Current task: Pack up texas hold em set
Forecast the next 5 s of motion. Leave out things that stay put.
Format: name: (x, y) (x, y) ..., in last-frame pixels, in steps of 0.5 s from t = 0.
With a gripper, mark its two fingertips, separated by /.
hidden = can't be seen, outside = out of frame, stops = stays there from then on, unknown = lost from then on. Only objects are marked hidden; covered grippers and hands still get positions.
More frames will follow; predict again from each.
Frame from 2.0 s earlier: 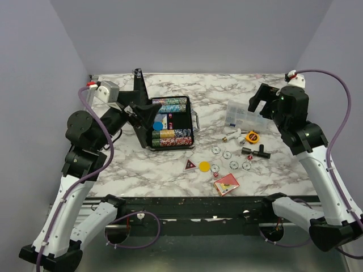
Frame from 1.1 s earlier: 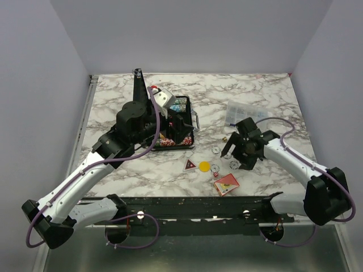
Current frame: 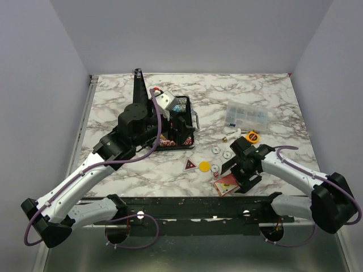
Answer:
red card deck: (226, 184) (226, 184) (226, 184) (213, 163) (197, 139) (181, 114) (179, 115) (180, 117) (179, 119) stops
robot's left gripper: (179, 114)/(195, 128) (179, 114)/(196, 129) (180, 114)/(196, 130) (167, 109)/(187, 122) (118, 101)/(144, 107) (123, 101)/(148, 107) (127, 101)/(152, 107) (129, 102)/(153, 108) (131, 102)/(155, 108) (134, 102)/(158, 108) (136, 103)/(160, 110)
robot's right gripper: (223, 174)/(235, 191) (222, 176)/(232, 190) (223, 177)/(231, 189) (218, 141)/(229, 149) (187, 107)/(199, 110) (173, 108)/(185, 107) (175, 113)/(187, 111) (172, 115)/(184, 113) (172, 117)/(184, 115) (174, 116)/(186, 115) (175, 120)/(186, 119)

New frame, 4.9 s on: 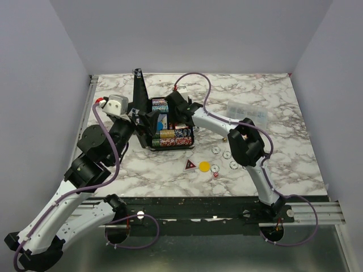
robot's left gripper: (136, 103)/(159, 109) (138, 103)/(161, 110) (140, 104)/(163, 111) (151, 106)/(173, 114) (186, 123)/(205, 135) (206, 162)/(218, 176) (214, 171)/(221, 183) (214, 171)/(219, 179) (215, 172)/(218, 177) (216, 173)/(218, 177) (215, 172)/(215, 172)
robot's right gripper: (175, 120)/(187, 118) (172, 125)/(188, 122) (179, 120)/(196, 118) (204, 145)/(223, 145) (234, 143)/(250, 151) (250, 144)/(262, 154) (259, 138)/(268, 148) stops

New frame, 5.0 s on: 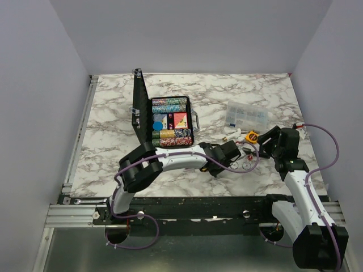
robot's left gripper: (214, 170)/(214, 171) (187, 107)/(187, 107) (168, 116)/(168, 116) (170, 119)/(170, 119) (170, 119)/(171, 119) (169, 121)/(170, 121) (168, 122)/(171, 122) (168, 121)/(171, 121) (170, 119)/(171, 119) (171, 120)/(173, 120) (173, 120)/(175, 120)

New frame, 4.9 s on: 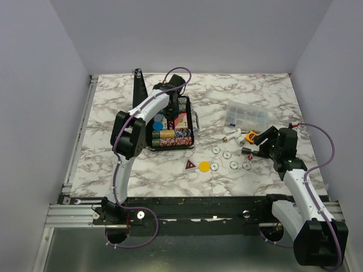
robot's left gripper: (172, 120)/(174, 120) (176, 122)/(178, 121) (167, 107)/(181, 106) (156, 102)/(175, 103) (160, 102)/(179, 106) (161, 103)/(181, 107) stops
robot's right gripper: (256, 137)/(265, 146) (255, 138)/(265, 146) (239, 134)/(250, 142) (177, 119)/(184, 121) (167, 115)/(171, 116) (168, 120)/(170, 121) (171, 120)/(172, 121) (172, 120)/(173, 120) (175, 119)/(175, 119) (172, 121)/(176, 120) (168, 119)/(173, 119)

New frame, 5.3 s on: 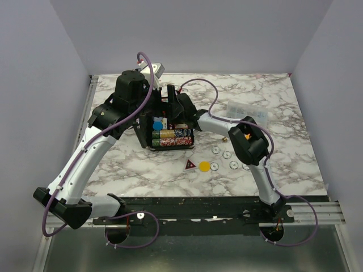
red die: hidden hidden hidden hidden hidden (250, 158) (250, 158) (250, 158) (250, 158) (248, 155) (230, 140)
robot's left gripper: (164, 104)/(183, 108) (165, 104)/(184, 108) (165, 104)/(184, 108) (165, 104)/(184, 108) (166, 105)/(185, 110) (179, 114)/(198, 122) (180, 115)/(199, 124) (181, 115)/(199, 124) (180, 115)/(199, 124) (181, 115)/(199, 124) (175, 111)/(194, 119)
robot's right gripper: (168, 119)/(171, 119) (168, 118)/(172, 118) (172, 117)/(173, 117) (170, 117)/(173, 117) (193, 115)/(200, 116) (243, 147)/(252, 154) (250, 159)/(255, 164) (251, 155)/(255, 161) (251, 154)/(254, 160) (251, 156)/(252, 157) (231, 135)/(231, 136)

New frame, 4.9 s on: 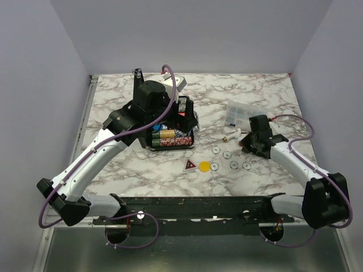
red die: (240, 144) (185, 119) hidden hidden hidden hidden hidden hidden hidden hidden hidden
robot's left gripper: (178, 113)/(197, 121) (163, 105)/(184, 110) (161, 104)/(182, 109) (162, 104)/(183, 109) (162, 105)/(183, 110) (163, 105)/(183, 110) stops
robot's right gripper: (242, 143)/(242, 144) (185, 118)/(186, 118) (169, 117)/(169, 117) (171, 120)/(172, 120) (170, 122)/(170, 122) (170, 122)/(171, 122) (167, 121)/(172, 121) (168, 121)/(173, 120) (180, 115)/(189, 115) (188, 152)/(206, 147) (176, 170)/(191, 158)

